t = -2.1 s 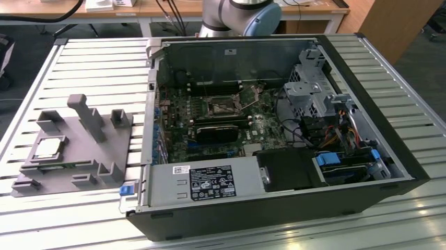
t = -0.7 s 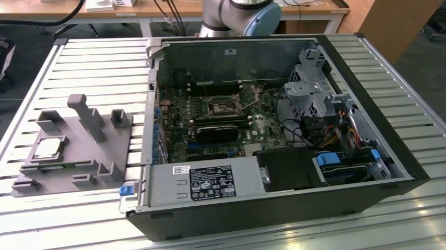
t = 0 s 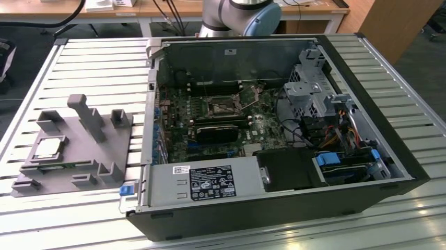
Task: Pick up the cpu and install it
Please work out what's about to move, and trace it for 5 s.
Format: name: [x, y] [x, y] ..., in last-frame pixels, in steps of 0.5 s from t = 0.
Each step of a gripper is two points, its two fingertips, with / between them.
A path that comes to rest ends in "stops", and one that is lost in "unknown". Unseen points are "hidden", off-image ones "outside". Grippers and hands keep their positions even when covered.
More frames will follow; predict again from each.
gripper: [12, 103]/[12, 103] [13, 104]/[12, 104] [14, 105]/[13, 105] [14, 106]/[14, 106] [15, 107]/[15, 107] [16, 108]/[16, 108] [17, 109]/[16, 109] [18, 109]/[17, 109] stops

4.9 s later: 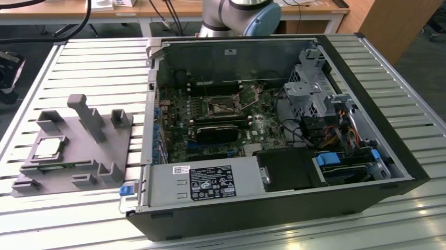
gripper: [20, 112]/[20, 112] [21, 113]/[20, 113] [22, 113]/[21, 113] [22, 114]/[22, 114] [23, 115]/[23, 115] [24, 116]/[24, 116] [25, 117]/[24, 117] [25, 117]/[25, 117] [26, 118]/[26, 118] [33, 119]/[20, 119] [39, 120]/[15, 121]

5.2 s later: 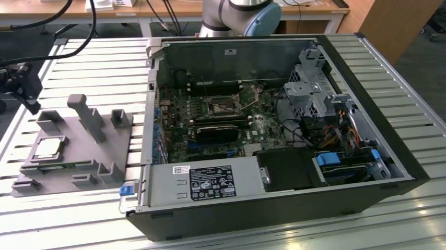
gripper: [41, 121]/[13, 121] [43, 123]/[13, 124] [45, 126]/[14, 127] [46, 129]/[15, 130] [48, 132]/[18, 133] [50, 134]/[20, 136] [50, 135]/[20, 137] [50, 137]/[20, 139] [51, 139]/[22, 141] [53, 142]/[24, 143] [55, 144]/[27, 145]

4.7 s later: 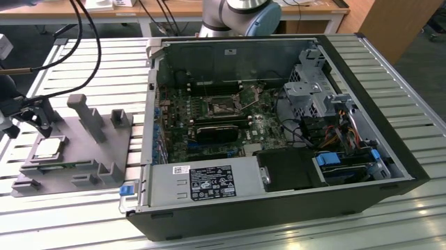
gripper: [54, 142]/[25, 144] [56, 144]/[28, 146] [57, 146]/[30, 147] [60, 148]/[32, 149] [61, 149]/[35, 151] [62, 150]/[36, 151] [63, 150]/[37, 152] [64, 151]/[38, 153] [66, 153]/[40, 155] stops

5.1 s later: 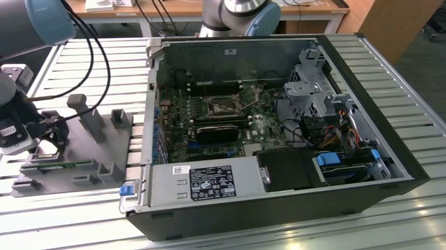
gripper: [68, 155]/[42, 157] [68, 154]/[43, 156] [67, 154]/[42, 156] [67, 154]/[42, 156] [67, 153]/[42, 155] [66, 154]/[44, 155] [65, 154]/[45, 155] [65, 153]/[45, 155] [64, 152]/[44, 154] [62, 151]/[42, 152] [61, 149]/[40, 151]

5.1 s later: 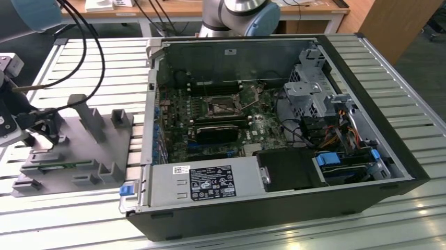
silver square CPU: [43, 142] [41, 141] [40, 140] [39, 139] [38, 137] [37, 137] [35, 136] [35, 135] stops
gripper: [60, 149]/[40, 151] [60, 147]/[39, 149] [58, 146]/[38, 148] [57, 145]/[36, 146] [56, 144]/[35, 146] [55, 143]/[34, 144] [55, 142]/[33, 144] [54, 141]/[33, 143] stops

